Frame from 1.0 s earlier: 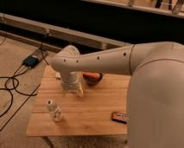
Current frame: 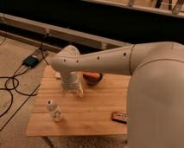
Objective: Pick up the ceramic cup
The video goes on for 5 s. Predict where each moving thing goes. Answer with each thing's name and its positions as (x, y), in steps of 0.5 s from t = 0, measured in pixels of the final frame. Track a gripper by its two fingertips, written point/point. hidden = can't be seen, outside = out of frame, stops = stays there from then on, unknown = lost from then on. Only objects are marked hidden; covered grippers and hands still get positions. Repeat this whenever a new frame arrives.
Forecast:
robot's right gripper: (65, 97)/(83, 95) (65, 97)/(83, 95) (65, 97)/(83, 95) (65, 97)/(83, 95) (68, 90)/(86, 89) (72, 84)/(88, 82) (73, 80)/(88, 78) (74, 79)/(89, 78) (74, 82)/(88, 81) (79, 83)/(82, 82) (78, 81)/(79, 81)

